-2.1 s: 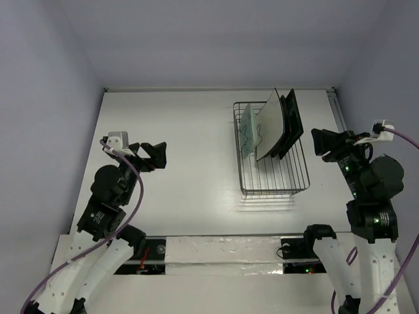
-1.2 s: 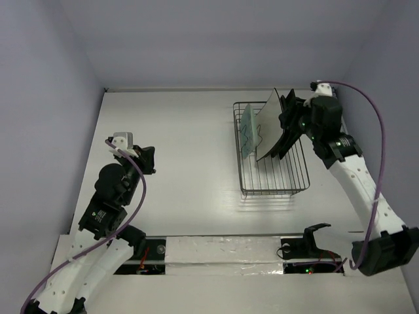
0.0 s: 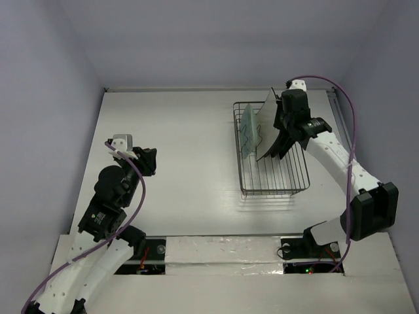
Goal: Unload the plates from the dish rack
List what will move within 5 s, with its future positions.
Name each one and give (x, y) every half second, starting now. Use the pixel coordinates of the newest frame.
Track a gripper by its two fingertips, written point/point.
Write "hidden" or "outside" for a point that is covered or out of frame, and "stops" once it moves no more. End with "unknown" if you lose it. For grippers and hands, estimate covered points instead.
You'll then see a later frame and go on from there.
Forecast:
white square plate: (268, 124) (266, 122) (269, 118) (273, 108) (236, 105) (165, 125) (157, 128) (159, 138) stops
left gripper: (156, 149)/(148, 148) (159, 149)/(143, 148) (160, 148)/(141, 148) (159, 148)/(140, 147) (158, 148)/(139, 148) (156, 148)/(137, 149) (155, 148)/(137, 149) (154, 148)/(137, 149) (152, 148)/(138, 149) (146, 149)/(141, 148) (146, 149)/(140, 148)
right gripper: (274, 125)/(282, 125) (271, 121)/(277, 122) (274, 120)/(280, 121) (283, 114)/(289, 115) (252, 105)/(257, 108) (180, 119)/(184, 122) (171, 126)/(176, 128) (174, 140)/(180, 143) (185, 133)/(196, 138) (237, 99)/(242, 106) (263, 115)/(271, 116)

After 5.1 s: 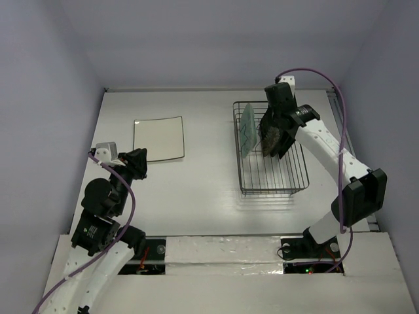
black floral square plate: (273, 126) (273, 126) (273, 126) (275, 119) (267, 102) (219, 105) (173, 125) (161, 129) (159, 135) stops
right gripper: (268, 118)/(277, 118) (268, 118)/(276, 118) (269, 118)/(275, 118) (276, 115)/(280, 115) (277, 109)/(282, 110) (236, 115)/(241, 117) (191, 128)/(195, 130) (178, 132)/(182, 135) (173, 135)/(180, 140) (171, 135)/(183, 141) (208, 129)/(218, 133)

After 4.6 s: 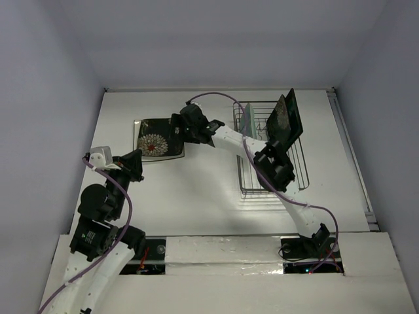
black floral square plate: (279, 126) (279, 126) (279, 126) (279, 126) (281, 121) (273, 102) (219, 102) (168, 127) (160, 133) (161, 136) (161, 137)
right gripper: (171, 133)/(183, 139) (221, 127)/(231, 130) (272, 121)/(280, 122) (279, 115)/(284, 115) (281, 109)/(285, 109) (278, 101)/(282, 102) (233, 109)/(237, 111) (183, 127)/(187, 129) (175, 134)/(180, 136) (174, 134)/(182, 138) (181, 134)/(192, 137)

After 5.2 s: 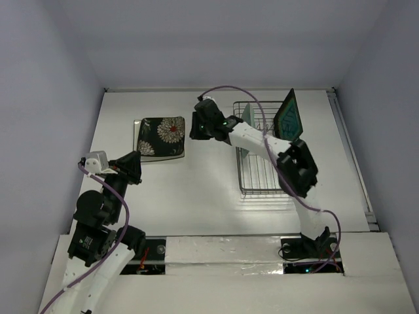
teal square plate with brown rim: (289, 124) (289, 124) (288, 124) (287, 127) (296, 119) (278, 93) (182, 117) (163, 129) (161, 133) stops
right gripper: (190, 136)/(198, 138) (291, 103)/(299, 106) (285, 116)/(294, 118) (288, 116)/(293, 117) (297, 111)/(302, 112) (289, 105)/(293, 107) (196, 118)/(201, 121) (176, 129)/(182, 132) (168, 130)/(181, 137) (172, 131)/(184, 135) (216, 128)/(224, 129)

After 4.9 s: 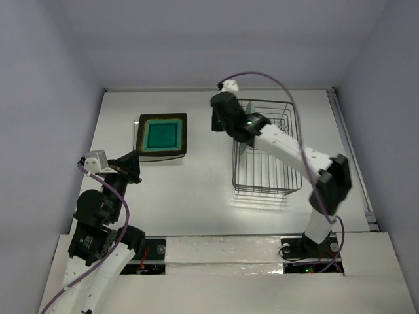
pale green rectangular plate: (247, 128) (247, 128) (249, 128) (257, 123) (265, 119) (256, 118) (209, 174) (207, 179) (209, 179) stops
wire dish rack: (266, 147) (266, 147) (268, 147) (274, 146) (280, 145) stops
left gripper: (139, 151)/(136, 150) (139, 151)/(136, 150) (140, 150)/(137, 150) (144, 150)/(133, 150) (147, 150)/(130, 151) (150, 149)/(126, 151) stops
right gripper: (212, 129)/(220, 130) (240, 124)/(251, 124) (245, 126)/(251, 126) (253, 123)/(258, 124) (261, 120)/(266, 121) (261, 126)/(266, 127) (217, 167)/(222, 171) (215, 174)/(221, 177) (224, 160)/(235, 154) (254, 145)/(268, 136) (315, 136)/(329, 139)

